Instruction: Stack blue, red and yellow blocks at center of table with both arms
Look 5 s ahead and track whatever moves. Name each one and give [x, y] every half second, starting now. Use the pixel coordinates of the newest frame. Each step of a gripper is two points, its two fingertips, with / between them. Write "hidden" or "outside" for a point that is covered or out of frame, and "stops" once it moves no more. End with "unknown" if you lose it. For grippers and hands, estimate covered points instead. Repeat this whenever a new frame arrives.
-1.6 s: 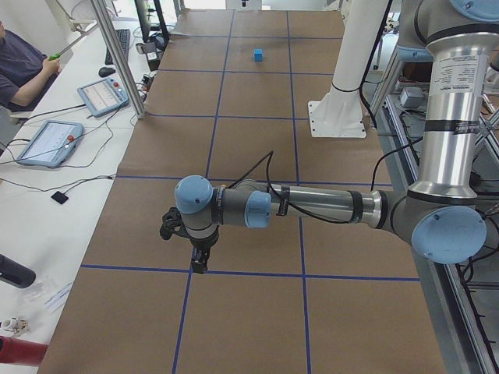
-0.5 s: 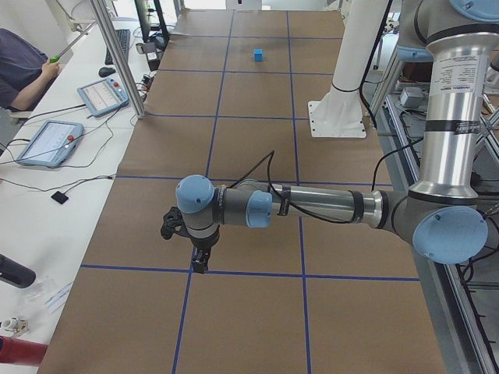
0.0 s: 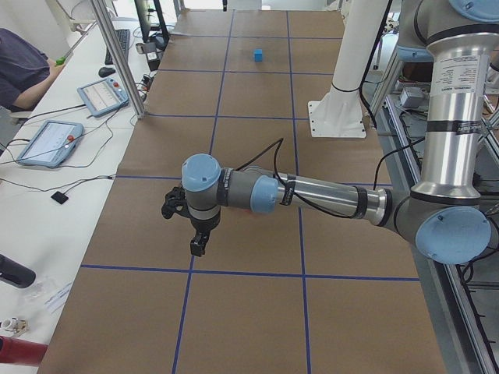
blue block: [258, 55] [258, 55] [258, 55] [258, 55] [256, 56] [246, 57] [237, 59] [229, 72] [229, 94] [235, 111] [237, 115]
robot's left gripper: [202, 252]/[213, 227] [200, 247]/[212, 222] [198, 245]/[211, 220] [198, 244]/[211, 219] [197, 244]/[210, 219] [197, 244]/[210, 220] [196, 243]/[209, 219] [193, 240]/[207, 216] stops
robot's right gripper: [227, 14]/[226, 7] [240, 35]/[238, 28] [250, 47]/[250, 41] [257, 55]/[256, 48] [259, 59]/[258, 52] [258, 59]/[257, 55] [243, 59]/[243, 55] [228, 76]/[227, 71] [229, 102]/[229, 96] [234, 116]/[235, 110] [237, 119]/[238, 113]

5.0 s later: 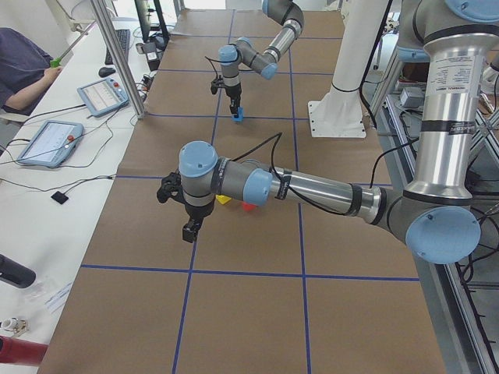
red block: [249, 202] [249, 202] [249, 202] [249, 202] [249, 202] [249, 202] [249, 202] [249, 202] [249, 194] [249, 184] [245, 159]
robot's left gripper: [193, 239]/[207, 215] [194, 239]/[207, 215] [192, 238]/[206, 215] [195, 221]/[204, 198] [216, 196]/[217, 176] [237, 197]/[235, 179] [247, 204]/[244, 187] [250, 209]/[248, 193] [250, 208]/[248, 197] [250, 194]/[249, 184] [253, 165]/[254, 157]
robot's right gripper: [236, 119]/[238, 113] [238, 119]/[239, 112] [234, 113]/[236, 104] [223, 90]/[226, 81] [219, 56]/[220, 49] [221, 51]/[221, 43] stops

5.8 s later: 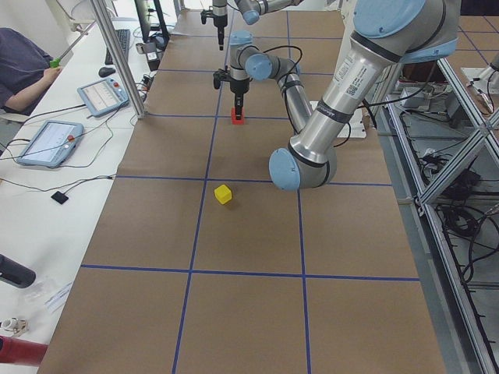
red block: [238, 116] [235, 108] [232, 101] [232, 102] [234, 104] stops
robot's left gripper: [238, 121]/[239, 114] [232, 111]/[232, 104] [234, 105]/[234, 99] [234, 107]/[234, 100] [235, 109]/[235, 102] [237, 110]/[237, 104] [237, 111]/[237, 104] [237, 111]/[237, 100] [235, 103]/[234, 91] [243, 136]/[242, 122] [242, 170]/[244, 154]

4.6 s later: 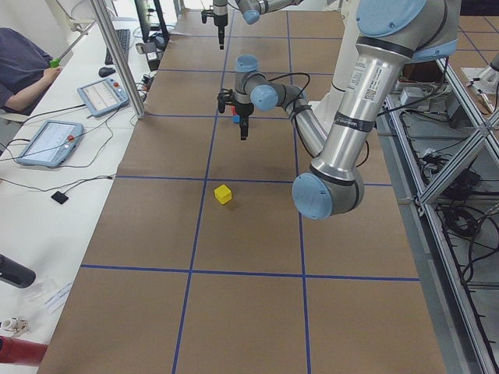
yellow block: [223, 194] [223, 194] [223, 194] [223, 194] [223, 194] [223, 194] [222, 194] [220, 187] [216, 166] [217, 143] [226, 117]
robot's left gripper: [243, 141]/[243, 127] [242, 173]/[243, 157] [234, 188]/[235, 172] [231, 196]/[228, 180] [229, 195]/[223, 179] [228, 198]/[223, 183] [228, 200]/[222, 185] [226, 197]/[223, 188] [220, 187]/[218, 178] [225, 138]/[224, 130] [235, 112]/[234, 105]

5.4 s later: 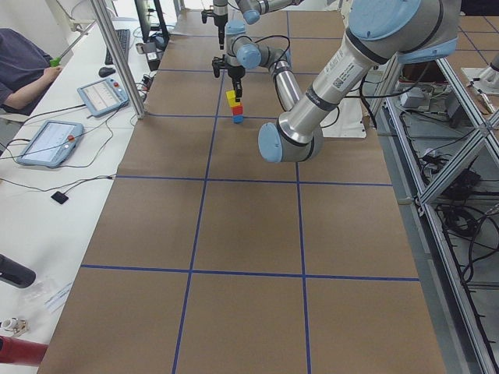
robot's left gripper: [238, 103]/[237, 96] [240, 102]/[238, 95] [239, 100]/[237, 93] [238, 101]/[236, 94] [238, 101]/[236, 95] [239, 103]/[237, 96] [239, 103]/[236, 92] [239, 104]/[237, 91] [235, 148]/[238, 134] [210, 214]/[217, 194] [193, 260]/[203, 235]
robot's right gripper: [223, 52]/[223, 44] [223, 52]/[223, 44] [223, 52]/[223, 44] [223, 52]/[223, 44] [223, 52]/[224, 44] [223, 52]/[224, 44] [223, 52]/[224, 44] [221, 48]/[221, 40] [219, 43]/[219, 35] [218, 36]/[219, 29] [221, 19]/[224, 13]

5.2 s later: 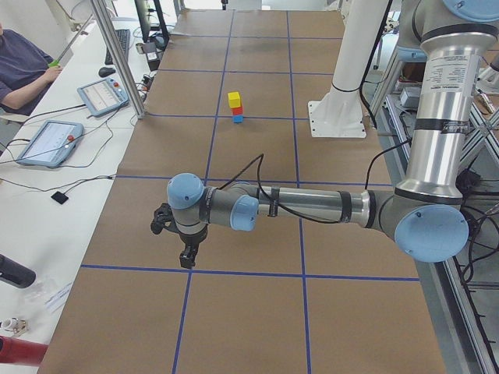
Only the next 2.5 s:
robot's left gripper: [192, 264]/[203, 238] [198, 274]/[208, 248] [194, 270]/[204, 244] [193, 268]/[203, 242] [194, 261]/[204, 235] [196, 263]/[206, 237]
robot's right gripper: [226, 13]/[228, 7] [233, 10]/[234, 4] [235, 11]/[237, 5] stops

